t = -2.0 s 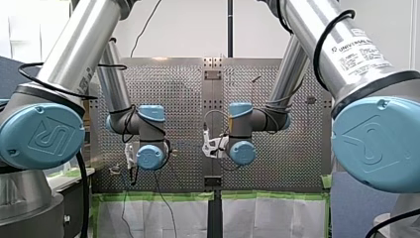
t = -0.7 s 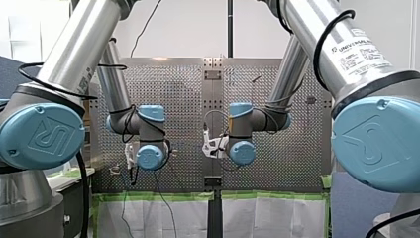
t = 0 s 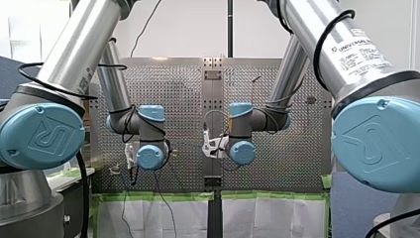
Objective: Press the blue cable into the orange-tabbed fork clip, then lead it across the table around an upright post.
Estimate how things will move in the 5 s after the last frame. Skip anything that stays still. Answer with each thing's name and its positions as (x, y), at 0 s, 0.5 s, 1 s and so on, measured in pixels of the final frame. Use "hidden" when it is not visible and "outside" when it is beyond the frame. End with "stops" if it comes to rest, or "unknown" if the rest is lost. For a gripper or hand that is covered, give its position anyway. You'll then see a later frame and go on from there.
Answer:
robot's right gripper: (225, 140) (225, 140) (225, 140) (225, 140) (225, 140) (225, 140) (225, 140) (226, 155) (227, 162) (227, 162) (232, 153)

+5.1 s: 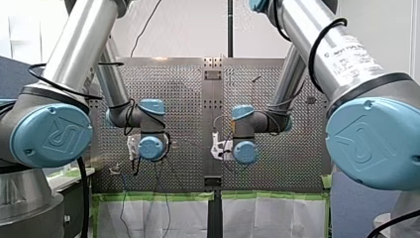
blue cable: (161, 186) (161, 183) (160, 181) (159, 182) (159, 187) (158, 192) (157, 195) (157, 197) (155, 197) stops
robot's left gripper: (165, 139) (159, 126) (157, 127) (155, 136) (155, 146) (155, 155) (155, 157) (154, 162) (151, 162) stops
robot's right gripper: (236, 147) (234, 129) (231, 128) (227, 139) (226, 150) (224, 157) (224, 165) (223, 168) (224, 167) (225, 166) (227, 174)

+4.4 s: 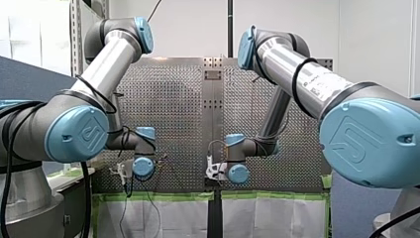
robot's left gripper: (150, 162) (150, 161) (148, 162) (148, 160) (147, 157) (145, 157) (145, 164) (148, 176) (149, 166) (154, 160) (154, 162)
robot's right gripper: (225, 167) (227, 172) (227, 174) (229, 172) (233, 168) (236, 166) stops

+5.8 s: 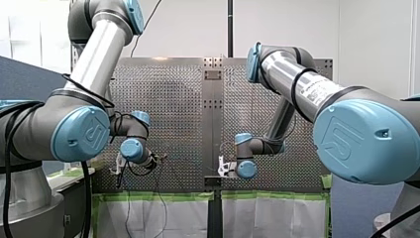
robot's left gripper: (153, 163) (160, 164) (172, 157) (180, 154) (178, 160) (178, 155) (175, 155) (173, 163) (176, 159) stops

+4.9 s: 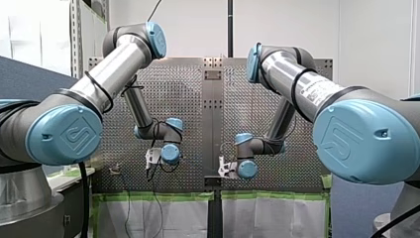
blue cable: (157, 191) (157, 191) (160, 187) (161, 182) (162, 173) (163, 166) (164, 162) (164, 158) (165, 153) (170, 150) (172, 147)
robot's left gripper: (174, 159) (174, 159) (177, 153) (184, 142) (186, 124) (186, 104) (187, 97) (187, 90) (188, 80) (190, 71) (192, 67)
robot's right gripper: (237, 169) (237, 169) (239, 166) (240, 147) (239, 126) (238, 103) (236, 93) (234, 84) (235, 71) (240, 61) (249, 60)

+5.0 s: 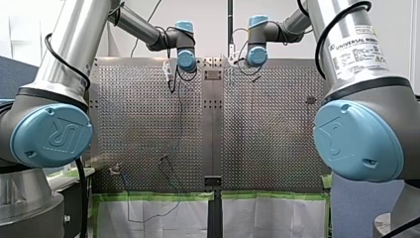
blue cable: (172, 147) (175, 145) (178, 142) (182, 141) (188, 140) (191, 140) (193, 141) (195, 143) (197, 145) stops
robot's left gripper: (192, 67) (198, 68) (209, 63) (215, 57) (224, 56) (226, 63) (229, 70) (233, 83) (232, 84) (234, 96) (234, 98)
robot's right gripper: (249, 60) (254, 58) (259, 55) (267, 55) (281, 57) (284, 59) (287, 64) (287, 74) (287, 88) (287, 98) (286, 107)

